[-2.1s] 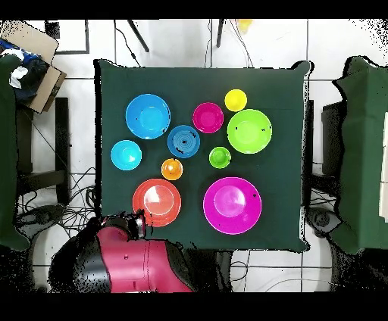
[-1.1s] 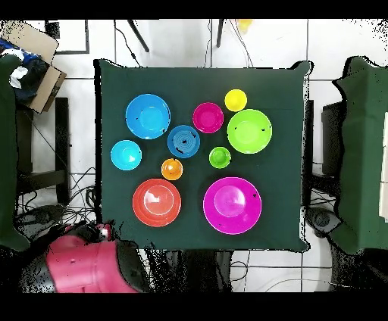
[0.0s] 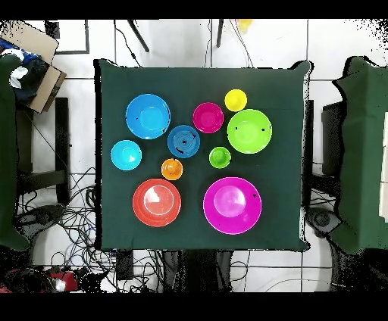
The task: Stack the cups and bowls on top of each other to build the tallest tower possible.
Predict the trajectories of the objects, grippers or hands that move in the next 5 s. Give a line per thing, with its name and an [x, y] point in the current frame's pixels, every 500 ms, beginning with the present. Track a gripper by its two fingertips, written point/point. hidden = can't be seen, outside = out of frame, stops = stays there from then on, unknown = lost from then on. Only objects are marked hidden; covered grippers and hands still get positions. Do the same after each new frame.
gripper: [57, 267]/[79, 268] [68, 215]/[88, 216] [88, 209]/[107, 210] [106, 200]/[123, 203] [166, 168]/[180, 175] [199, 146]/[213, 154] [189, 148]/[205, 155] [184, 150]/[201, 156] [196, 174]/[212, 181] [167, 198]/[182, 205] [173, 192]/[188, 200]

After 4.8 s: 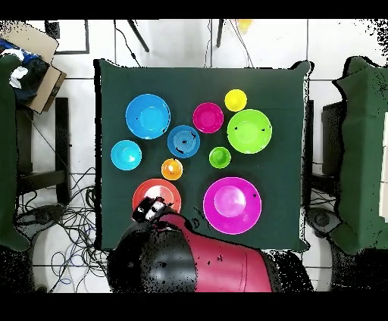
gripper: [165, 199]/[179, 208] [174, 176]/[190, 180] [157, 163]/[172, 164] [135, 170]/[149, 168] [100, 164]/[115, 160] [118, 156]/[133, 153] [124, 171]/[140, 169] [115, 204]/[134, 202] [106, 185]/[125, 184] [115, 172]/[132, 170] [131, 179]/[146, 178]

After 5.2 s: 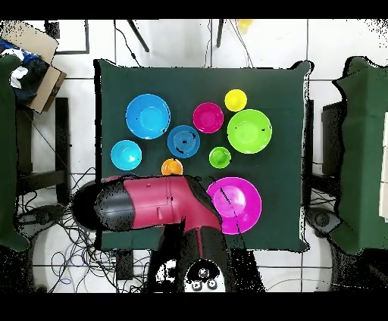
gripper: [137, 180]/[152, 180] [147, 188]/[162, 188] [165, 209]/[182, 212] [170, 209]/[187, 212] [166, 210]/[183, 214] [155, 237]/[174, 241] [140, 267]/[161, 271] [125, 269]/[147, 273] [122, 239]/[145, 242] [131, 210]/[152, 213] [147, 188]/[165, 190]

